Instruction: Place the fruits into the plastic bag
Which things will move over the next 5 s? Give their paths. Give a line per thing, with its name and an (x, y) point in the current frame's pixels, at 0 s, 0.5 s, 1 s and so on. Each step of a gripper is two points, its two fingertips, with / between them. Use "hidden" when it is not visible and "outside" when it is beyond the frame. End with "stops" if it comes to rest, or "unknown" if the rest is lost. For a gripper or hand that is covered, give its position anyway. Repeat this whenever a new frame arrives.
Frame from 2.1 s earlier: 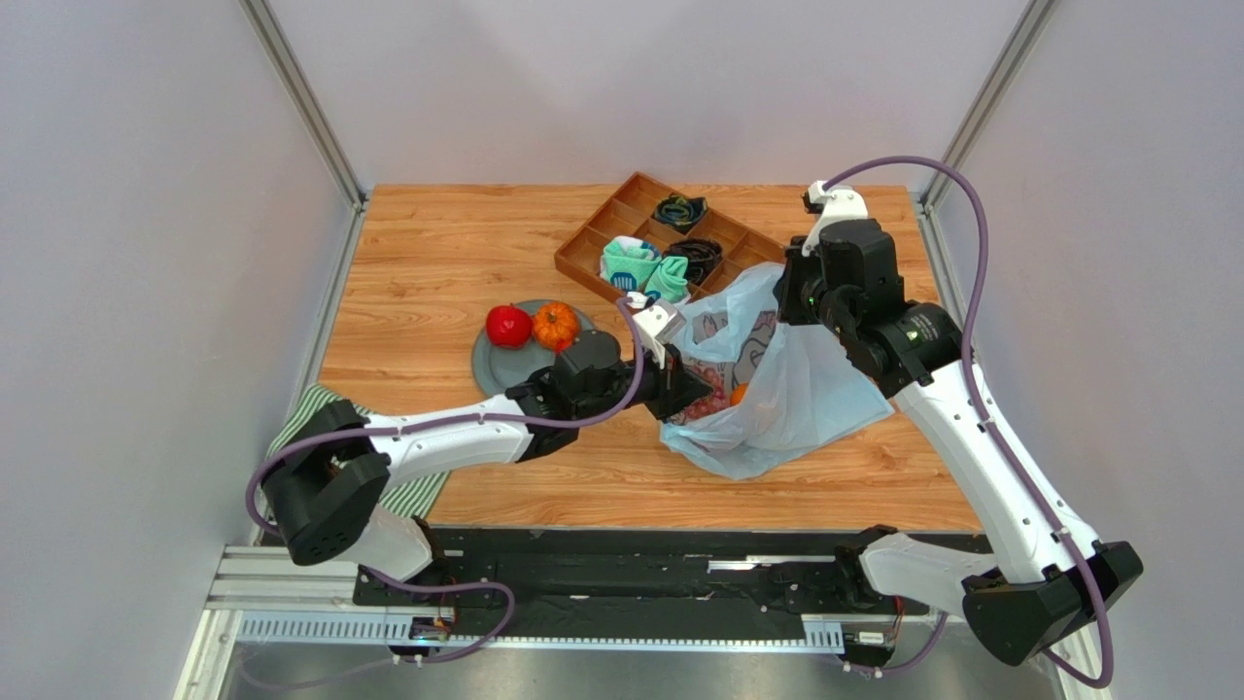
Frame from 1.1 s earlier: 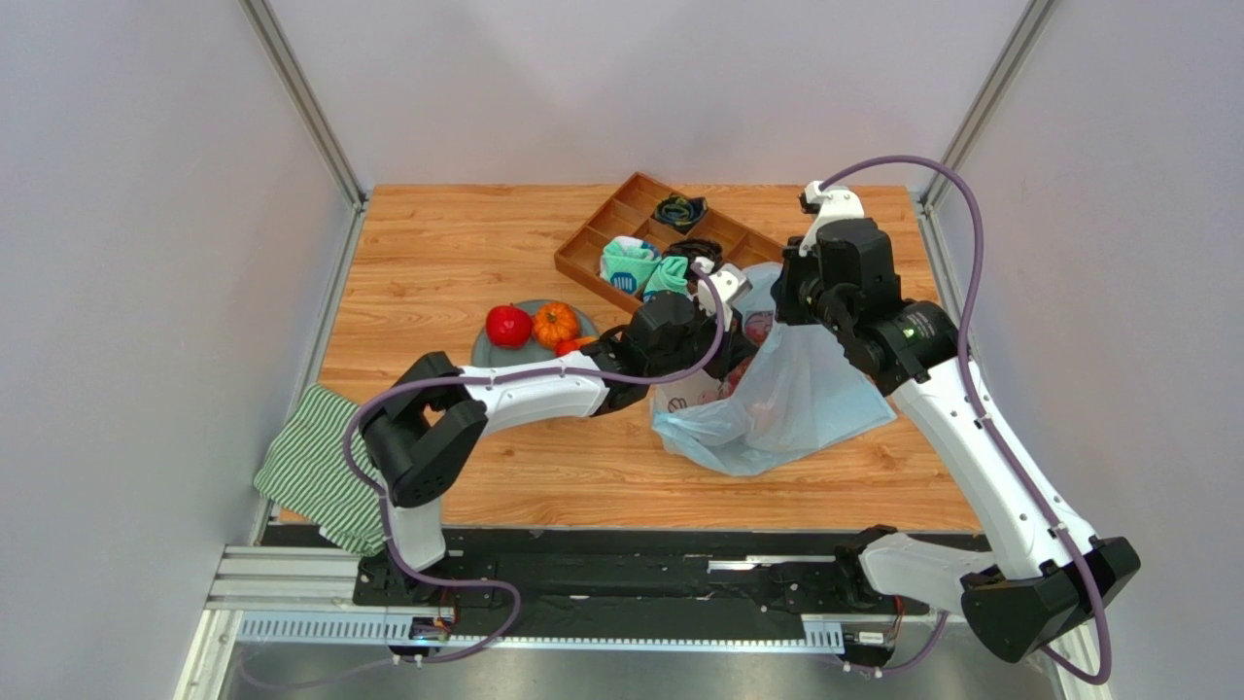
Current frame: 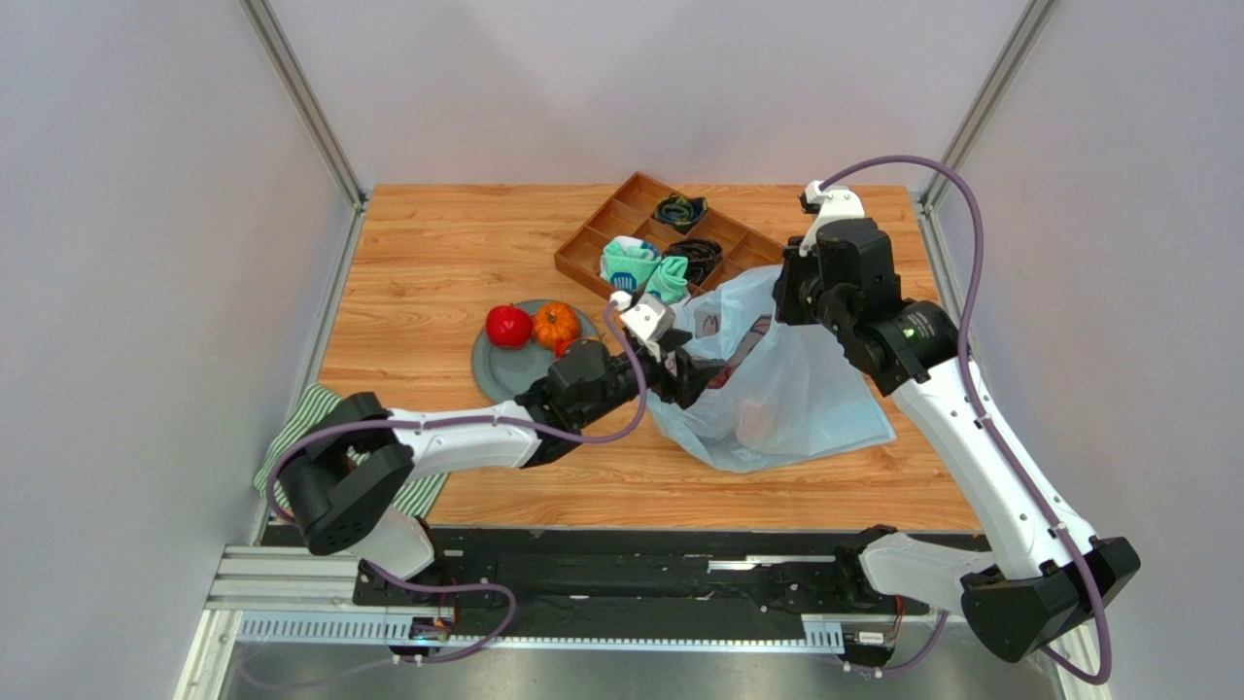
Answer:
red-orange pear: (575, 348) (578, 350) (581, 354) (582, 353) (583, 352) (581, 352) (584, 353) (605, 354) (647, 372) (691, 370) (725, 360)
robot's left gripper: (694, 336)/(725, 364) (575, 302)/(616, 313) (540, 348)/(574, 340) (557, 357)/(584, 348) (561, 356)/(583, 347) (564, 355)/(578, 349) (565, 359)/(578, 354) (593, 353)/(606, 357) (626, 380)/(639, 387) (670, 373)/(681, 381) (737, 361)/(748, 370)

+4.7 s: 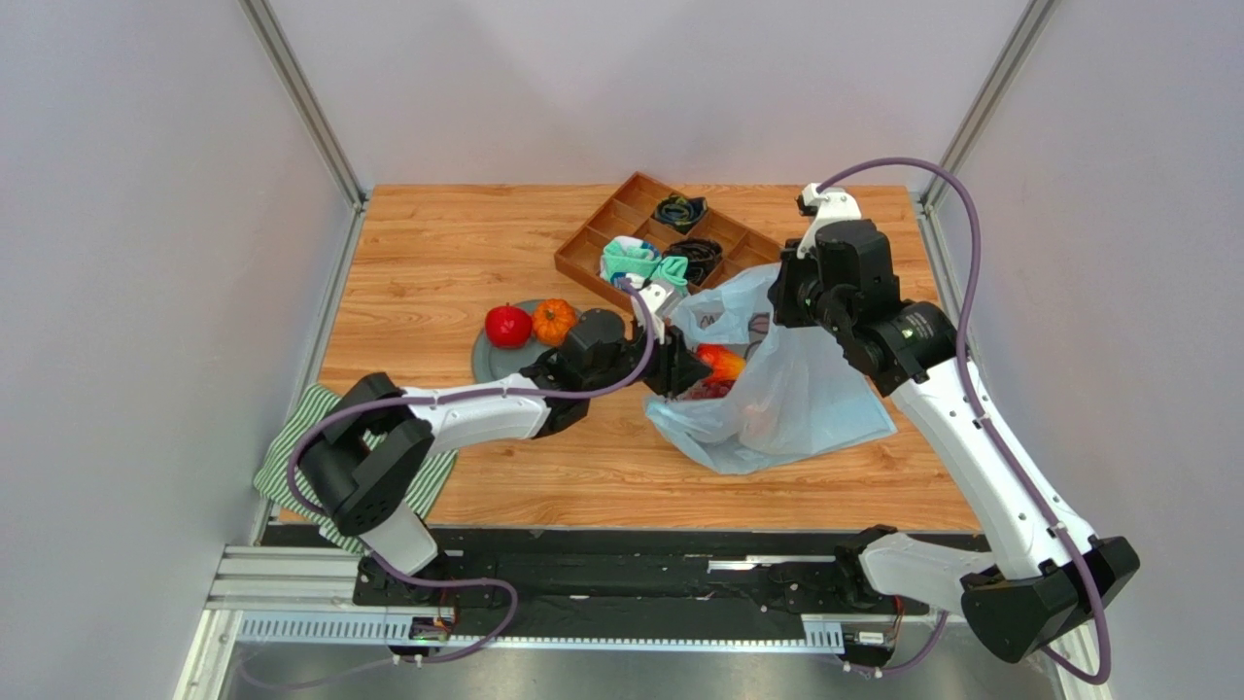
small orange pumpkin: (554, 321) (554, 321) (554, 321) (554, 321) hidden (554, 325) (556, 325) (556, 325) (556, 325) (559, 325) (579, 331)
red-orange pear: (717, 364) (732, 358) (757, 336) hidden hidden hidden hidden hidden hidden hidden hidden
robot's left gripper: (702, 361)/(713, 370) (733, 378)/(747, 390) (728, 372)/(753, 394) (714, 372)/(735, 403) (630, 342)/(660, 367) (551, 297)/(579, 302) (542, 308)/(565, 311) (538, 310)/(559, 313) (545, 309)/(555, 310) (556, 308)/(556, 308) (583, 311)/(583, 311)

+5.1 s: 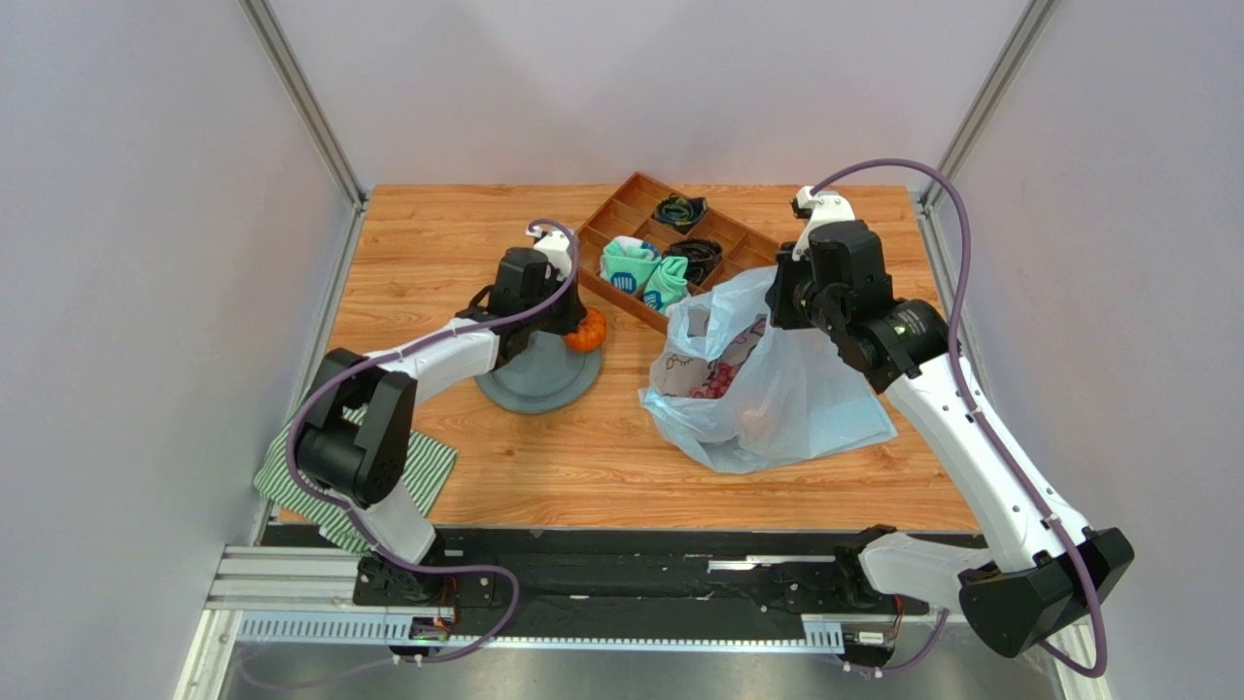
small orange pumpkin: (583, 332) (672, 369) (707, 390) (732, 379) (728, 376) (732, 369) (735, 366) hidden hidden hidden hidden
robot's left gripper: (585, 312)/(585, 312) (661, 344)/(661, 344) (706, 386)/(706, 386) (746, 362)/(746, 362) (745, 349)/(761, 363) (742, 352)/(760, 371) (695, 350)/(719, 378) (547, 306)/(591, 316) (469, 314)/(519, 306) (473, 321)/(521, 313) (486, 333)/(532, 325)

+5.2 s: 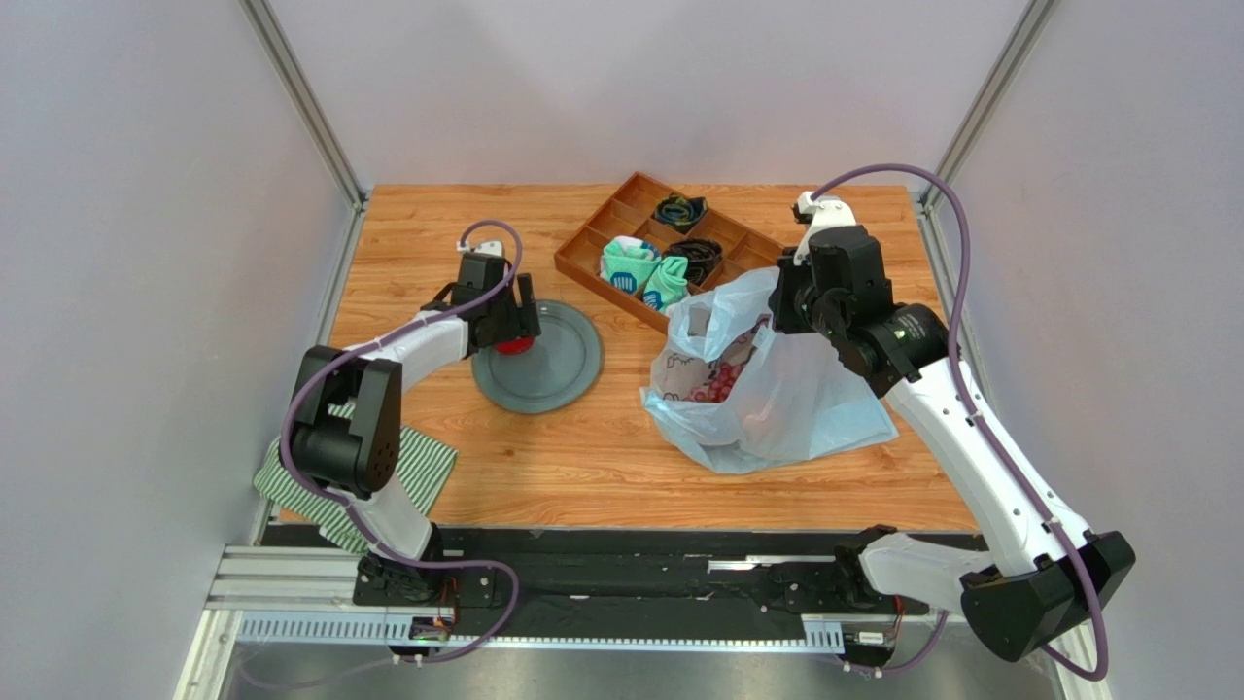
red apple: (513, 334) (532, 339) (624, 341) (682, 374) (735, 361) (740, 359) (732, 368) (714, 376) (706, 376) stops
robot's left gripper: (492, 333)/(533, 325) (507, 333)/(547, 327) (611, 321)/(644, 335) (672, 373)/(696, 395) (743, 370)/(765, 396) (747, 372)/(773, 397) (723, 362)/(752, 392) (698, 362)/(728, 393) (655, 319)/(689, 353) (668, 299)/(699, 326) (699, 320)/(708, 328)

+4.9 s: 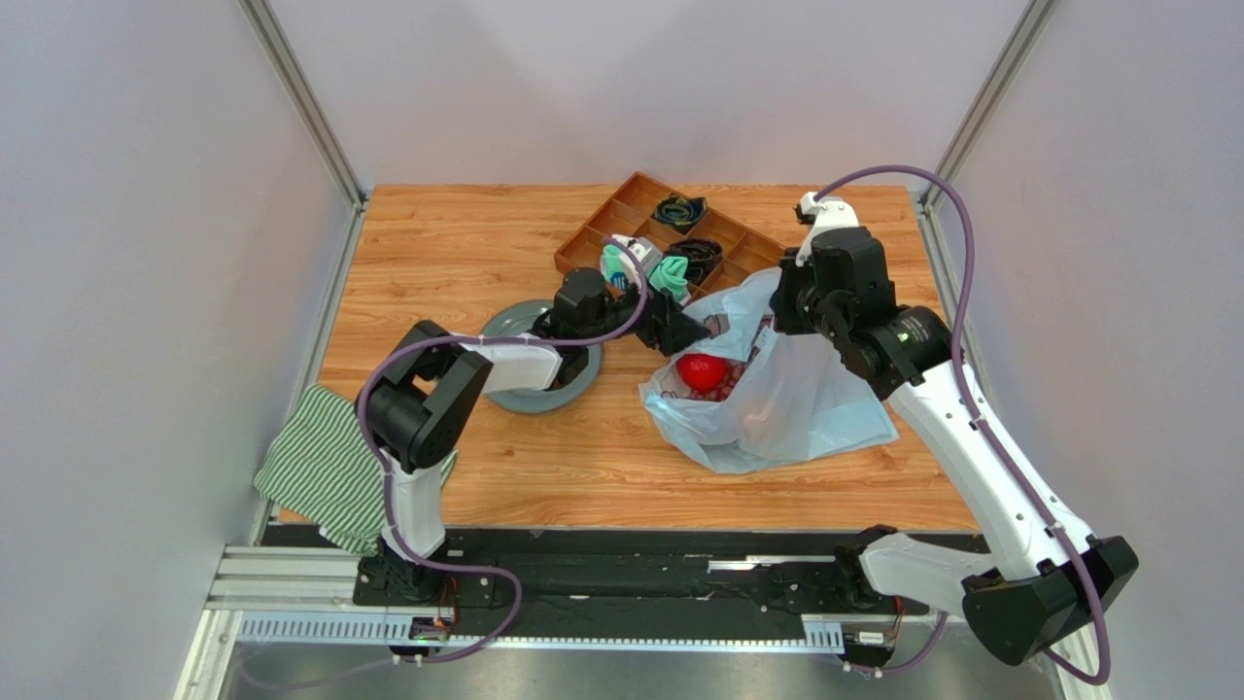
light blue plastic bag: (766, 377) (762, 382) (760, 373) (760, 371) (762, 367) (743, 331) (756, 324) (790, 343) (792, 357) (776, 366) (762, 354)
orange peach-like fruit: (762, 426) (762, 426) hidden hidden hidden hidden hidden (770, 449) (780, 465) stops
robot's left gripper: (691, 313)/(711, 330) (703, 328)/(703, 328) (698, 322)/(698, 322) (696, 322)/(696, 322) (695, 325)/(695, 325) (706, 244)/(706, 244) (732, 247)/(732, 247) (791, 268)/(791, 268) (779, 272)/(783, 276) (730, 264)/(757, 286) (625, 175)/(657, 190)
robot's right gripper: (773, 301)/(773, 301) (723, 317)/(764, 306) (640, 407)/(666, 368) (649, 453)/(667, 415) (671, 428)/(671, 428) (795, 292)/(795, 292) (803, 288)/(803, 288) (827, 275)/(827, 275) (810, 286)/(821, 283) (759, 294)/(829, 269) (799, 234)/(859, 234)

